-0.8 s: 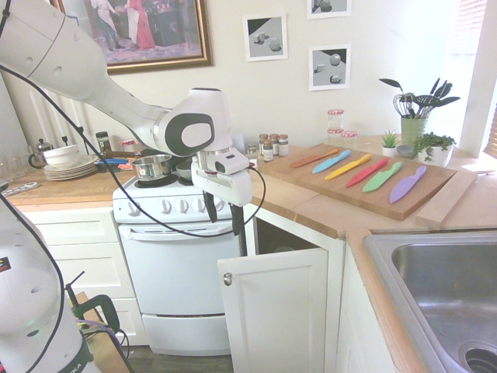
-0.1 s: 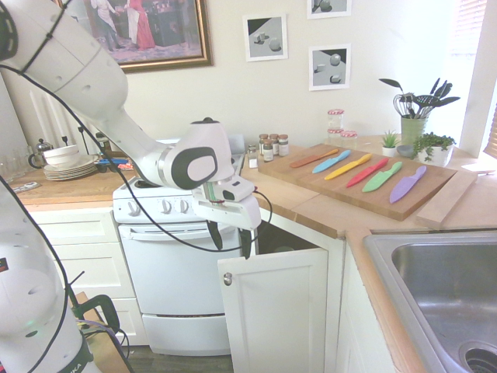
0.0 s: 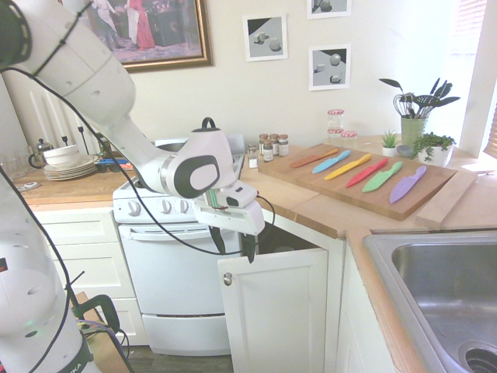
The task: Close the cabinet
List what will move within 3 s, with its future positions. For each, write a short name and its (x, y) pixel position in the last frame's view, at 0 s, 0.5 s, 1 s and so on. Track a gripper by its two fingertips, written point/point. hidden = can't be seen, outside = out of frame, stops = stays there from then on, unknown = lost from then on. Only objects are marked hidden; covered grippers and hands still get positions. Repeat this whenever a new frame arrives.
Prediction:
robot gripper: (224, 255)/(251, 263) (231, 264)/(259, 270) (238, 271)/(265, 276) (242, 272)/(259, 275) (246, 273)/(254, 274) (247, 263)/(252, 264) (247, 250)/(251, 251)

